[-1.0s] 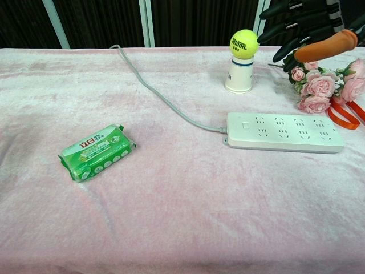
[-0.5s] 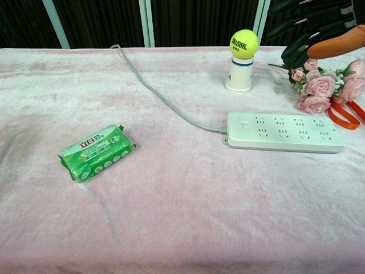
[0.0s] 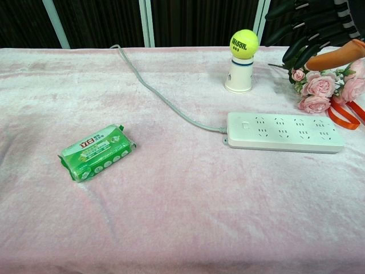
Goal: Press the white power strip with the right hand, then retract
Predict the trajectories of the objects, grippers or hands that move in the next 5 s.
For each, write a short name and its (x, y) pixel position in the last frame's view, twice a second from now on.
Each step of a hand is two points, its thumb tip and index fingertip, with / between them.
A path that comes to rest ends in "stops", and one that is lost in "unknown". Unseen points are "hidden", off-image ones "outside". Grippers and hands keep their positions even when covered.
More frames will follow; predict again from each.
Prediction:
robot hand with orange thumb: (307, 66)/(266, 18) (315, 54)/(277, 31) (292, 102)/(263, 91) (279, 119)/(253, 111) (275, 127)/(249, 119) (272, 132)/(246, 124) (271, 135)/(244, 126) (270, 126)/(243, 112) (285, 100)/(259, 70) (353, 80)/(331, 10) outside

